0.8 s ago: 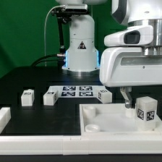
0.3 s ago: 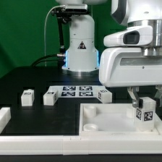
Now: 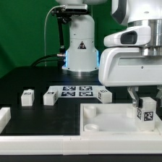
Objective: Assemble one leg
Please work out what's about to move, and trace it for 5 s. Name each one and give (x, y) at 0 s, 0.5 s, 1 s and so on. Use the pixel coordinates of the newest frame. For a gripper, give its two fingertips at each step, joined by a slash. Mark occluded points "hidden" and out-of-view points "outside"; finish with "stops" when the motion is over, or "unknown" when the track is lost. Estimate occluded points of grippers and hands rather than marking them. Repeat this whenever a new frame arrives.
white table leg with tags: (146, 114) (147, 114) (146, 115) (147, 115) (147, 115) (147, 115) (144, 115) (142, 115) (142, 115) (133, 114) (129, 113)
white square tabletop: (120, 121) (121, 121) (121, 123) (120, 122) (120, 122) (120, 122) (118, 122) (116, 122) (116, 121) (109, 118) (106, 118)
gripper: (141, 107)/(154, 106) (140, 105)/(155, 107) (140, 105)/(150, 108) (133, 104)/(160, 108) (134, 104)/outside (132, 106)/(157, 106) (139, 106)/(151, 106) (137, 105)/(152, 106) (139, 105)/(154, 107) (129, 103)/(142, 106) (119, 101)/(138, 107)

